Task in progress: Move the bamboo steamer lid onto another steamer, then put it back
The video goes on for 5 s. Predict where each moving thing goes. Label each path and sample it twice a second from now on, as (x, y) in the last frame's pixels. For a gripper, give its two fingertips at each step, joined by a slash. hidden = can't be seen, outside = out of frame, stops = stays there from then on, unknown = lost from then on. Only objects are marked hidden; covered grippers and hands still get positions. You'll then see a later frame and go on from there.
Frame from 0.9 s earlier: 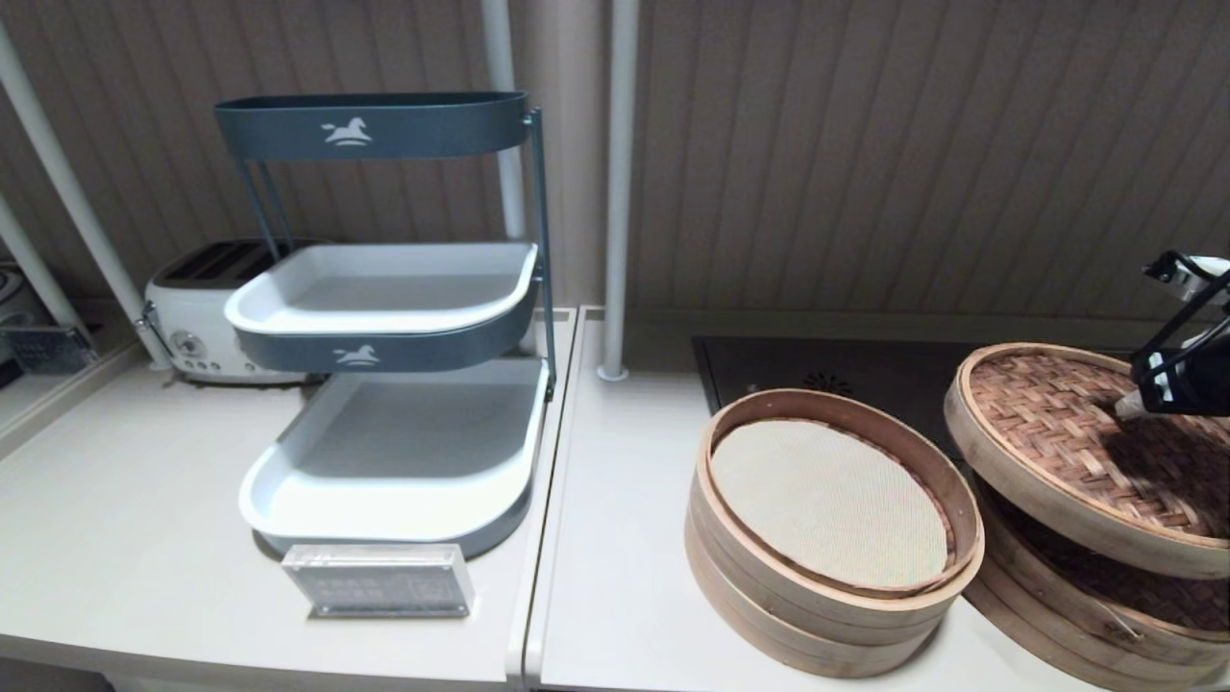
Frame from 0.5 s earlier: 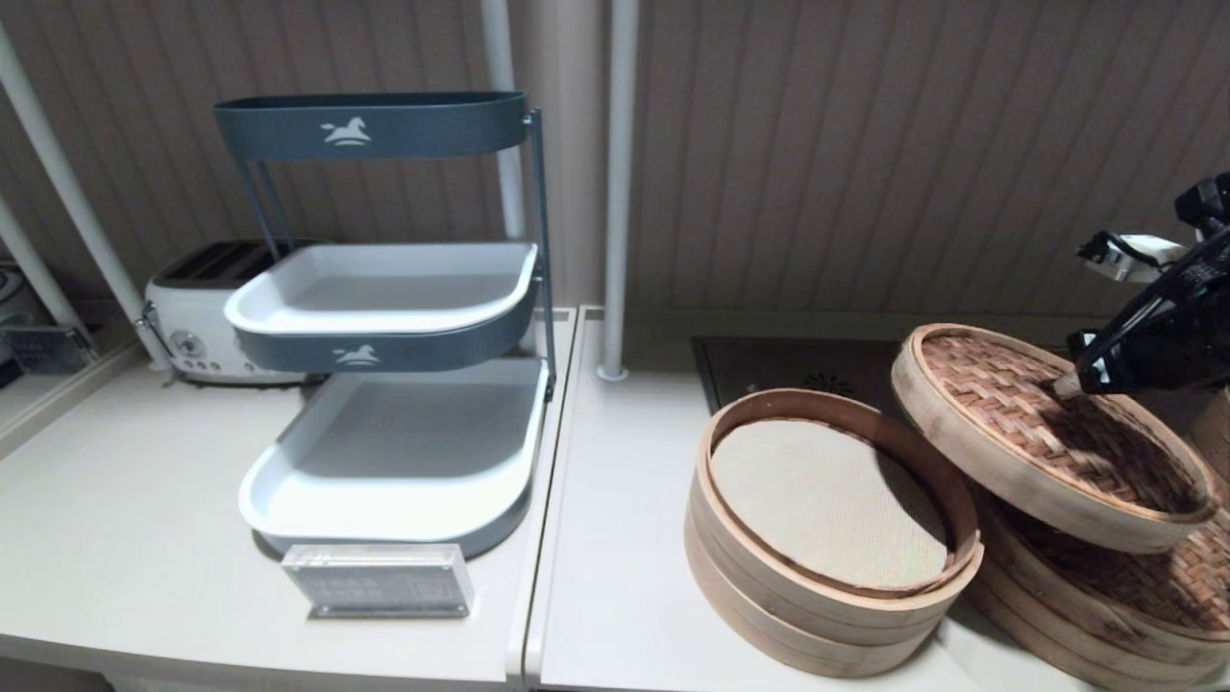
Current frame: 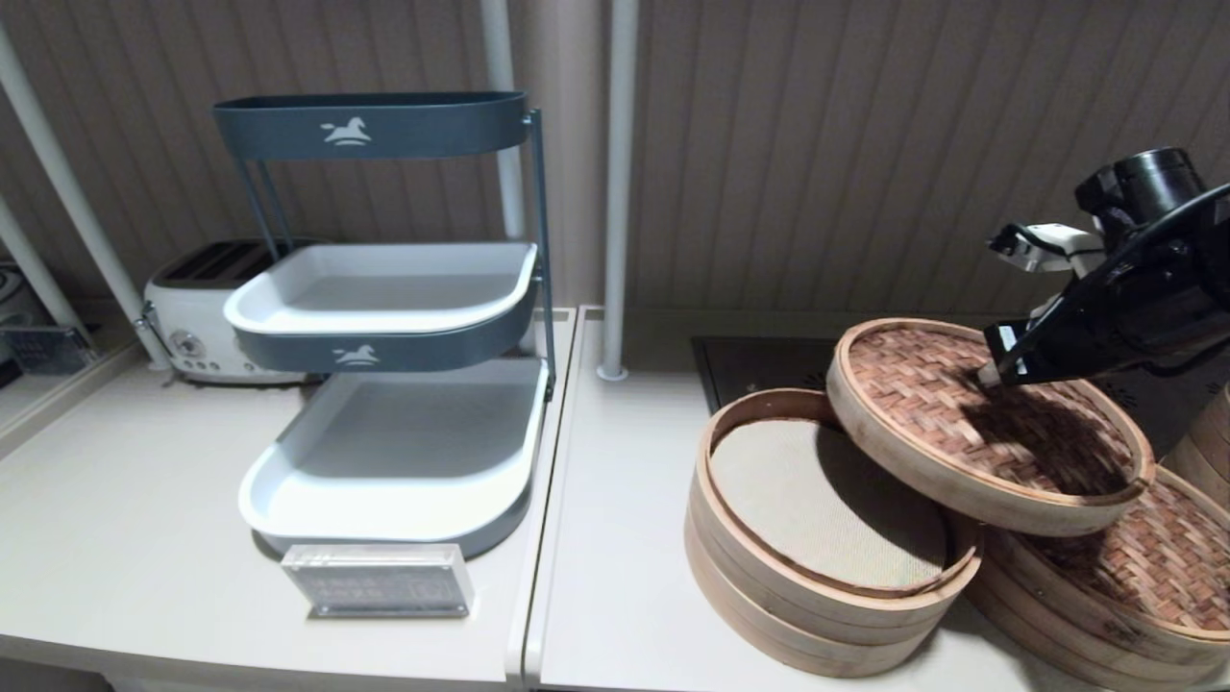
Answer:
woven bamboo steamer lid: (990, 427) (927, 434) (893, 439) (866, 446) (853, 458) (853, 472) (854, 479) stops
robot's right gripper: (977, 375)/(981, 375) (924, 378)/(928, 378) (887, 380)/(890, 379) (859, 392)/(862, 391) (843, 402)/(846, 401) (849, 421)/(853, 419) (848, 427)/(851, 426) (843, 427)/(846, 425) (837, 426)/(840, 424) (843, 444)/(846, 442) (845, 450)/(861, 442)

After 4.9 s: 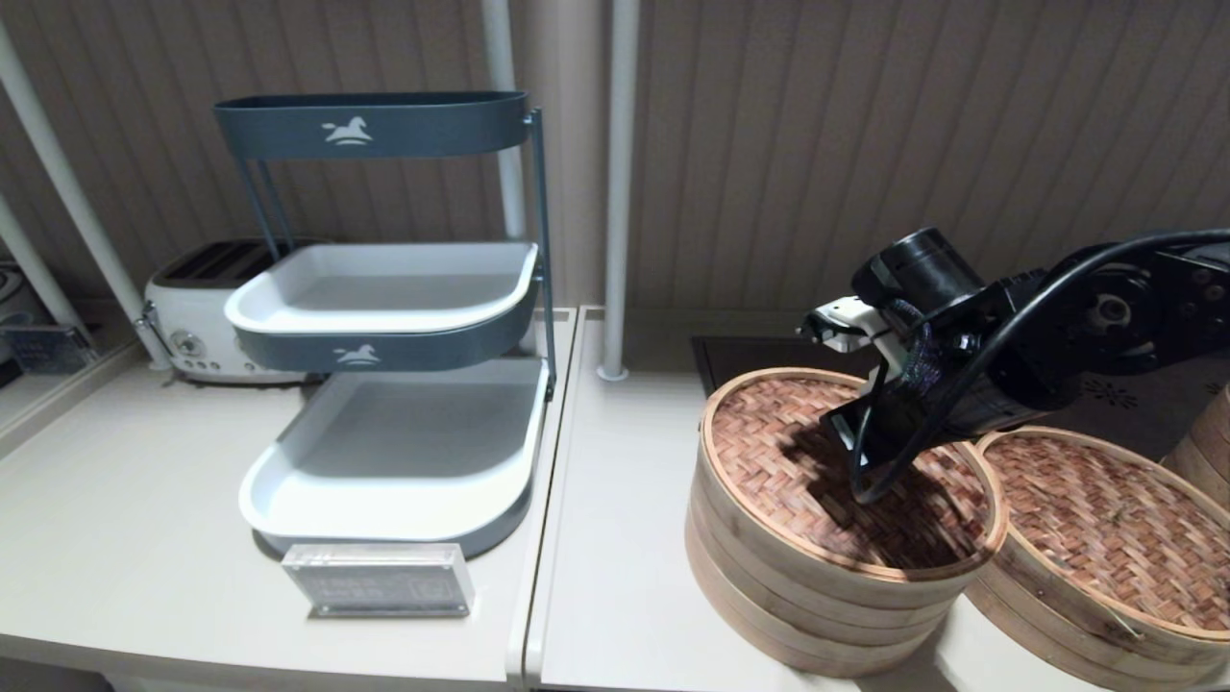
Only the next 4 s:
robot's right gripper: (848, 447)/(851, 446) (833, 444)/(887, 419) (910, 397)/(977, 374) (1161, 479)/(1166, 478) outside outside outside outside outside

